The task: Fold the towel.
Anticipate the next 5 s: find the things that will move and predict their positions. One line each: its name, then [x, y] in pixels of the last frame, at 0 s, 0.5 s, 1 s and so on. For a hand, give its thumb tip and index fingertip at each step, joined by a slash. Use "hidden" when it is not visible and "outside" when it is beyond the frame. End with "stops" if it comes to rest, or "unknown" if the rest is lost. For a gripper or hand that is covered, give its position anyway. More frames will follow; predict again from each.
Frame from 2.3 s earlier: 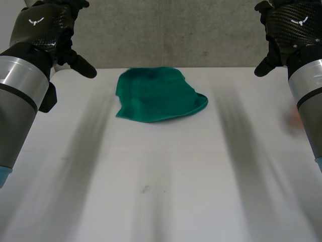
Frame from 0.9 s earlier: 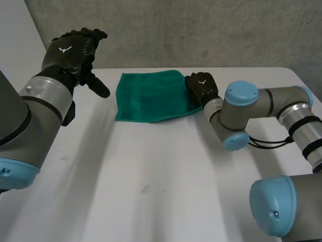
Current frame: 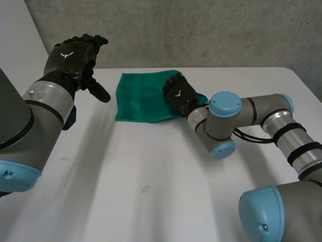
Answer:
green towel: [156, 96] [156, 97] [156, 97] [157, 98] [170, 103] [176, 113] [175, 125] [158, 117] [149, 110] [136, 113] [124, 114]
left robot hand: [108, 99]/[106, 41] [107, 105]/[106, 49] [107, 112]/[107, 58] [109, 121]/[109, 69] [125, 133]/[127, 78] [143, 139]/[144, 94] [150, 123]/[150, 103] [134, 87]/[136, 67] [134, 70]/[137, 46] [130, 65]/[133, 41] [122, 69]/[125, 44]
right robot hand: [173, 104]/[165, 89] [175, 98]/[165, 77] [178, 93]/[167, 67] [176, 109]/[171, 97] [185, 91]/[177, 77] [186, 93]/[175, 76] [185, 119]/[172, 88] [219, 165]/[205, 127] [191, 173]/[181, 137] [159, 172]/[154, 149] [126, 175]/[128, 141]

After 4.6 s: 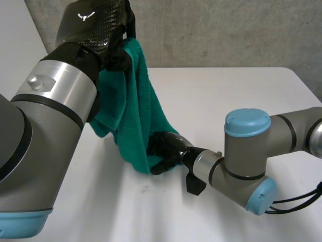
green towel: [133, 113] [124, 114] [127, 109] [146, 93] [152, 24] [157, 127] [163, 133] [161, 132] [160, 131] [158, 130] [168, 142]
left robot hand: [129, 64]/[131, 40] [114, 68]/[116, 44] [85, 62]/[83, 40] [97, 47]/[96, 28] outside [103, 143]/[107, 128] [101, 139]/[105, 121] [101, 145]/[105, 121] [102, 151]/[105, 121] [103, 157]/[105, 121] [96, 160]/[101, 132]
right robot hand: [153, 171]/[149, 152] [136, 166]/[136, 136] [180, 121]/[174, 104] [208, 69]/[200, 54] outside [211, 150]/[200, 133] [238, 160]/[223, 130] [240, 148]/[228, 125] [241, 135]/[232, 120] [242, 123]/[237, 115] [264, 143]/[251, 133]

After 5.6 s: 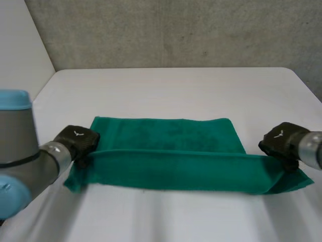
green towel: [180, 158] [161, 26] [168, 116] [182, 144] [186, 148] [186, 149] [186, 149] [186, 149] [195, 149] [200, 151] [178, 152]
left robot hand: [88, 163]/[96, 146] outside [89, 142]/[94, 128] [96, 137]/[101, 122] [107, 129]/[112, 114] [100, 133]/[110, 109] [95, 131]/[109, 101] [98, 137]/[113, 101] [98, 148]/[110, 106] [98, 147]/[110, 104] [106, 148]/[119, 103]
right robot hand: [289, 168]/[268, 154] outside [259, 136]/[249, 120] [272, 142]/[257, 125] [264, 131]/[253, 116] [265, 136]/[251, 107] [265, 141]/[250, 106] [268, 154]/[254, 120] [272, 173]/[258, 141] outside [180, 156]/[152, 122]

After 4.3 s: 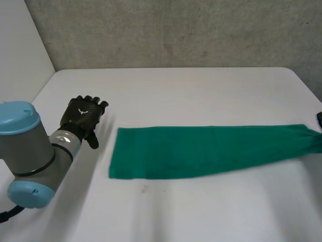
green towel: [209, 150] [187, 152] [169, 153] [168, 153] [166, 152] [166, 152] [166, 152] [174, 153] [159, 155] [155, 155] [155, 155]
left robot hand: [95, 146]/[106, 104] [103, 147]/[116, 103] [119, 154]/[132, 109] [145, 169]/[151, 127] [118, 158]/[117, 117] [116, 164]/[119, 119] [116, 166]/[119, 121] [116, 167]/[119, 121] [108, 154]/[109, 105] [124, 156]/[123, 111] [142, 161]/[140, 122]
right robot hand: outside outside [187, 161]/[161, 126] [215, 182]/[194, 143] [217, 180]/[199, 147] [222, 181]/[207, 150] [218, 178]/[208, 156] [230, 170]/[222, 154] [160, 170]/[145, 153] [168, 162]/[151, 133] [194, 154]/[177, 114]

